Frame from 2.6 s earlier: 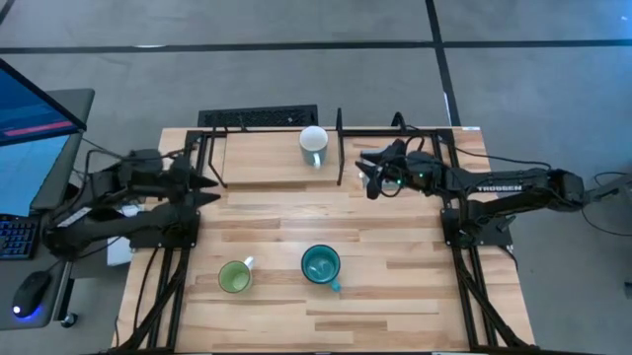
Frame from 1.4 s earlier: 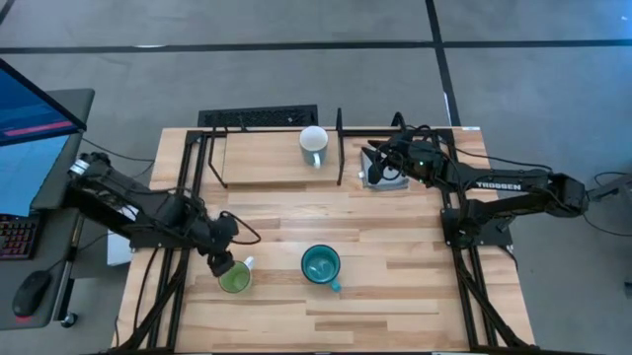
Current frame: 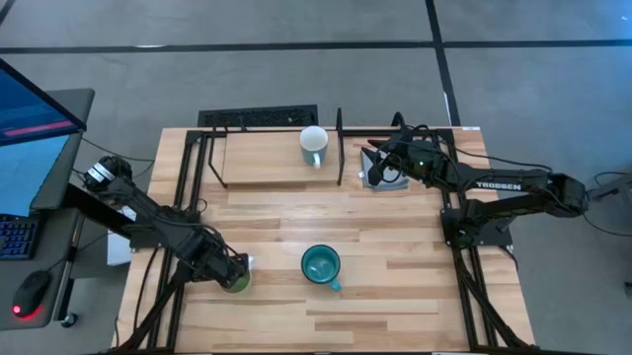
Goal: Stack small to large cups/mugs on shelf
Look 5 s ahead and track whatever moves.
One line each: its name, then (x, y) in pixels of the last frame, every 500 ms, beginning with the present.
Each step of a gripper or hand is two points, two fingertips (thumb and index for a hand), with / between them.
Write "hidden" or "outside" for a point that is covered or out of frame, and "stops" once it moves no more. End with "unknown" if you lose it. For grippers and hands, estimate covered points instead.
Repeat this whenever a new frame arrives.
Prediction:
green and white mug: (236, 276) (236, 276) (236, 277) (240, 274) (253, 250) (266, 226) (272, 197) (268, 159) (269, 148) (274, 146) (278, 149)
robot's left gripper: (214, 278)/(231, 276) (215, 284)/(232, 282) (217, 287)/(232, 286) (224, 284)/(225, 284) (237, 259)/(237, 259) (254, 224)/(254, 224) (267, 180)/(267, 180) (262, 146)/(262, 146) (269, 132)/(269, 132) (276, 134)/(276, 134) (284, 133)/(284, 133)

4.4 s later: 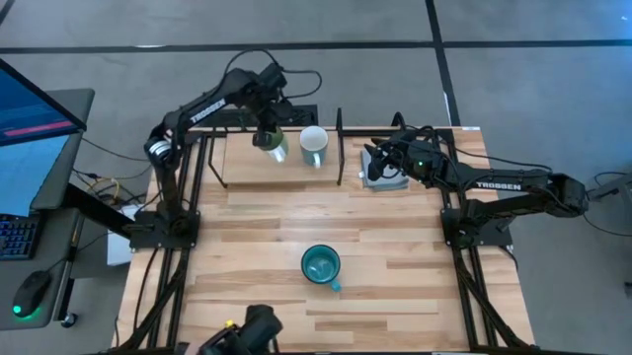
human hand: outside (229, 343)/(237, 331) (233, 342)/(241, 330) (237, 341)/(245, 329) (240, 340)/(249, 328) (249, 338)/(258, 327) (248, 339)/(257, 328) (244, 339)/(254, 327) (250, 338)/(260, 327) (253, 336)/(263, 325) (254, 334)/(264, 322)
robot's left gripper: (275, 131)/(275, 131) (281, 134)/(281, 134) (281, 139)/(281, 139) (282, 135)/(282, 135) (283, 134)/(283, 135) (288, 132)/(287, 134) (288, 133)/(287, 135) (283, 140)/(282, 142) (288, 139)/(287, 141) (290, 136)/(288, 141) (292, 131)/(289, 140)

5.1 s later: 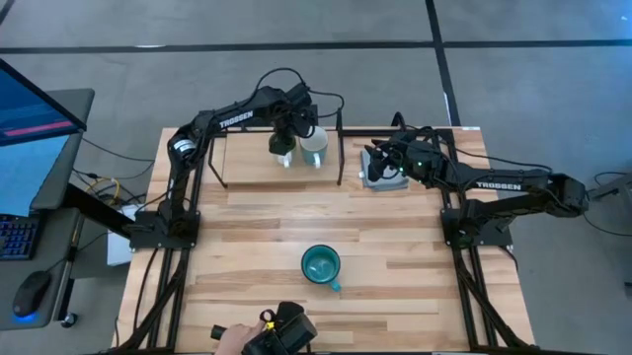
human hand: (255, 333)/(265, 321) (256, 333)/(265, 321) (257, 335)/(268, 324) (257, 336)/(267, 324) (253, 338)/(264, 326) (249, 340)/(260, 328) (239, 343)/(251, 329) outside outside outside outside
robot's left gripper: (292, 131)/(289, 140) (293, 129)/(290, 138) (294, 131)/(291, 140) (295, 133)/(292, 142) (293, 132)/(290, 144) (291, 128)/(287, 143) (285, 123)/(282, 138) (286, 117)/(286, 133) (259, 104)/(261, 123) (261, 148)/(262, 168) (286, 209)/(284, 227)

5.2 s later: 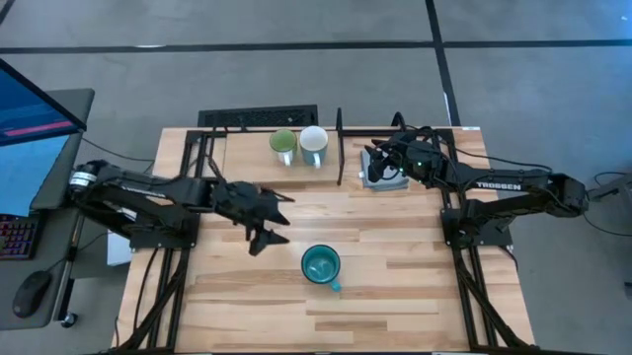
robot's left gripper: (290, 222)/(289, 239) (297, 234)/(299, 249) (301, 233)/(301, 249) (304, 234)/(303, 250) (302, 235)/(304, 249) (300, 227)/(306, 241) (304, 235)/(311, 249) (311, 245)/(318, 261) (307, 245)/(313, 257) (307, 244)/(313, 255) (307, 255)/(308, 258)

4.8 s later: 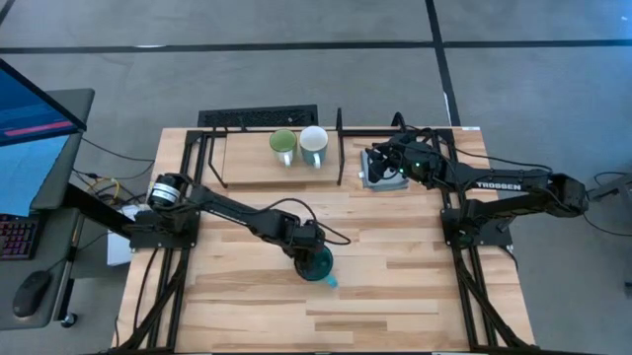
large teal mug: (315, 263) (302, 254) (288, 245) (267, 212) (243, 174) (234, 150) (241, 148) (245, 149) stops
robot's left gripper: (307, 252)/(311, 260) (302, 255)/(302, 256) (286, 232)/(286, 233) (267, 192)/(267, 193) (239, 153)/(240, 153) (233, 133)/(234, 134) (242, 134)/(242, 134) (252, 136)/(252, 137) stops

